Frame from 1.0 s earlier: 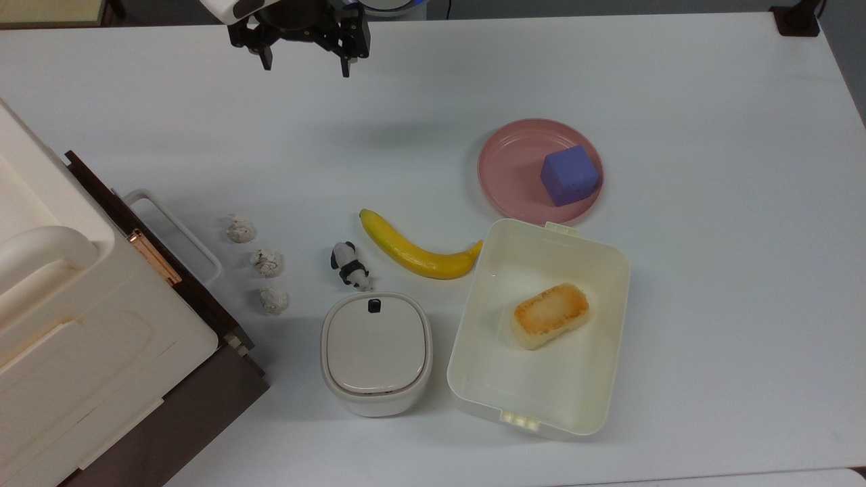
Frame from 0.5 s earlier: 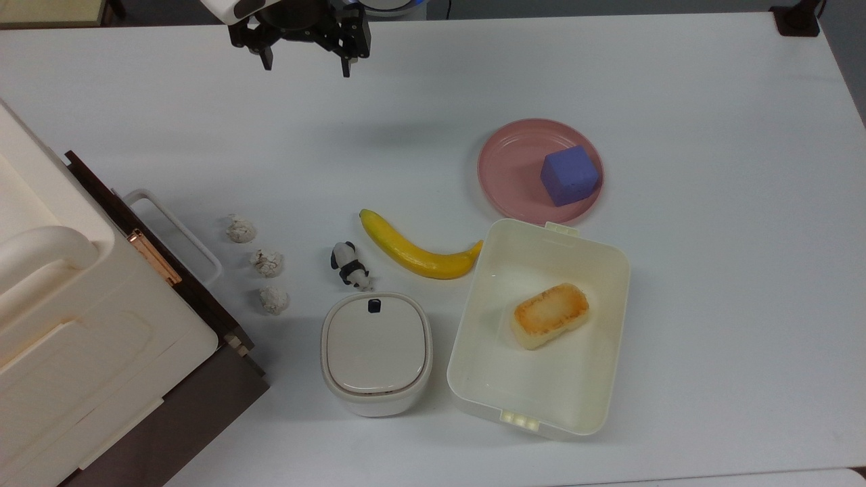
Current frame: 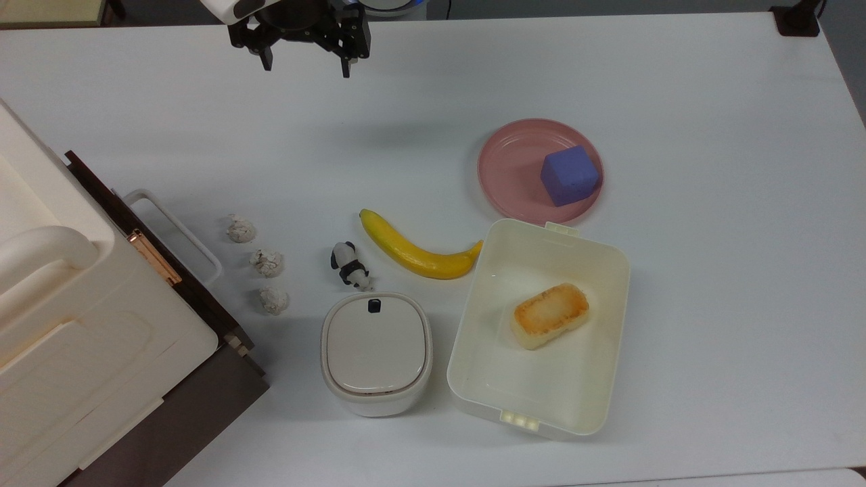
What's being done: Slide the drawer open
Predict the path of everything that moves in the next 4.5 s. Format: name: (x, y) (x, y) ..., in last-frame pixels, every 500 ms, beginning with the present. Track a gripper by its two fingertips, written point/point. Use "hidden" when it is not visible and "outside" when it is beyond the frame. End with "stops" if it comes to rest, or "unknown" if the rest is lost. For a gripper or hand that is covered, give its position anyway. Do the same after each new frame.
wooden drawer with white handle: (89, 294) (89, 294) (89, 294) (89, 294) (89, 294) (90, 293) (96, 290) (160, 250) (198, 227) (204, 223)
gripper: (273, 67)/(344, 73) (256, 107)/(327, 110) (173, 162)/(241, 151) (174, 213)/(229, 202) (176, 226)/(224, 216) (171, 237)/(217, 227) (188, 243)/(222, 235) (241, 215)/(267, 205) (291, 146)/(337, 129) (283, 107)/(349, 93)

